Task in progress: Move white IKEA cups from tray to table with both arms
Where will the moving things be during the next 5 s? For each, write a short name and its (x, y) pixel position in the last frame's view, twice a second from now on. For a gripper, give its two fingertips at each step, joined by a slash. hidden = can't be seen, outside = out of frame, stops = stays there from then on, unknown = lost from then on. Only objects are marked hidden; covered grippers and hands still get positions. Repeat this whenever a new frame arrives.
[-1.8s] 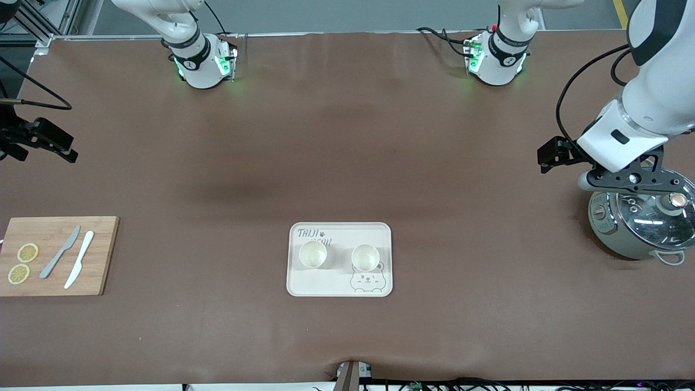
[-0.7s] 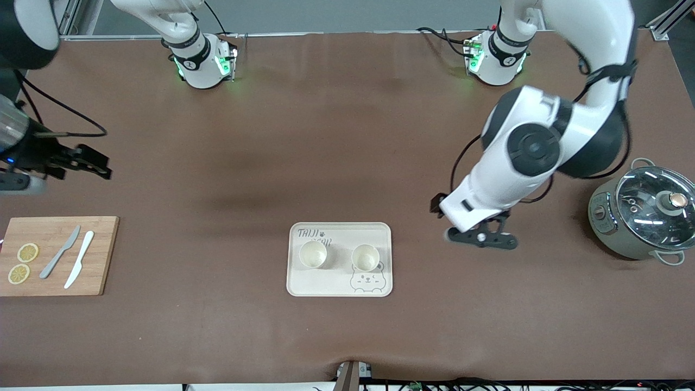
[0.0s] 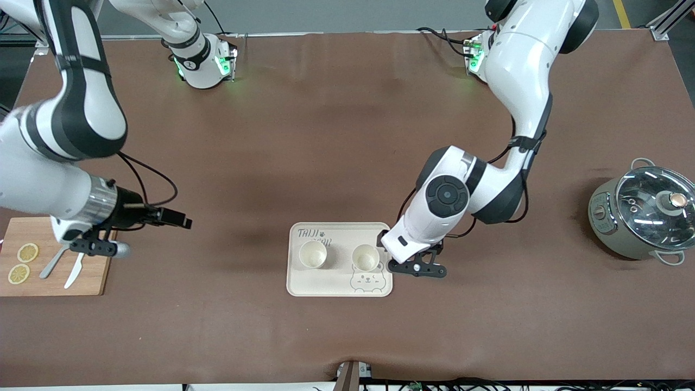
white cup: (313, 254) (313, 254) (313, 254) (313, 254) (313, 254) (311, 255) (308, 255) (288, 263) (236, 278) (185, 286) (157, 285)
white cup: (366, 257) (366, 257) (366, 257) (366, 257) (366, 257) (388, 250) (412, 242) (459, 223) (472, 198) (477, 191) (475, 198)
robot's left gripper: (386, 248)/(419, 252) (372, 258)/(403, 261) (364, 262)/(395, 265) (364, 261)/(395, 263) (365, 259)/(381, 258) (377, 259)/(378, 259) (416, 250)/(417, 250) (474, 226)/(475, 226) (490, 194)/(492, 194) (485, 194)/(486, 194) (484, 202)/(485, 202)
robot's right gripper: (161, 222)/(190, 224) (215, 247)/(242, 249) (256, 250)/(285, 254) (275, 253)/(304, 257) (283, 251)/(313, 255) (295, 251)/(309, 252) (302, 252)/(303, 252) (278, 263)/(279, 264) (220, 284)/(221, 284) (172, 290)/(174, 290) (135, 288)/(136, 288)

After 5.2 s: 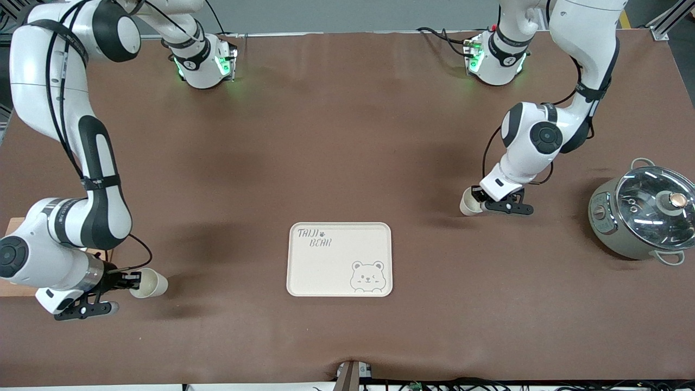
robot's left gripper: (481, 205)/(482, 206) (476, 206)/(486, 207) (473, 201)/(502, 204) (481, 195)/(512, 199) (501, 192)/(537, 197) (541, 181)/(585, 185) (545, 180)/(589, 184) (548, 181)/(594, 185) (544, 184)/(589, 189) stops
robot's right gripper: (135, 286)/(136, 286) (143, 281)/(144, 281) (141, 281)/(152, 279) (124, 285)/(155, 281) (90, 283)/(126, 277) (55, 240)/(94, 237) (19, 185)/(63, 184) (1, 169)/(47, 168) (13, 177)/(57, 177) (24, 162)/(67, 162) (26, 157)/(70, 157)

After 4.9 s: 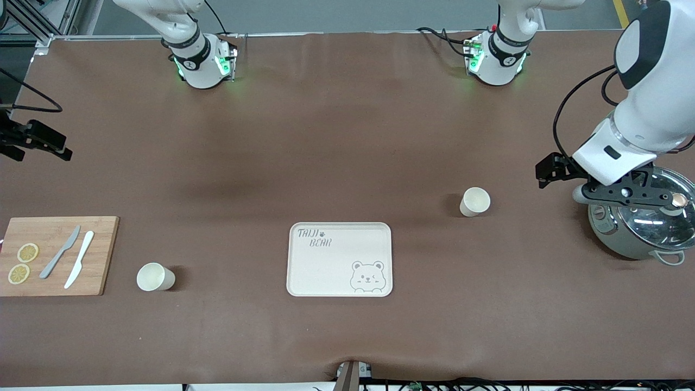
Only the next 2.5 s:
robot's left gripper: (541, 185)/(586, 189) (539, 186)/(584, 191) (534, 185)/(578, 190) (532, 185)/(575, 190) stops

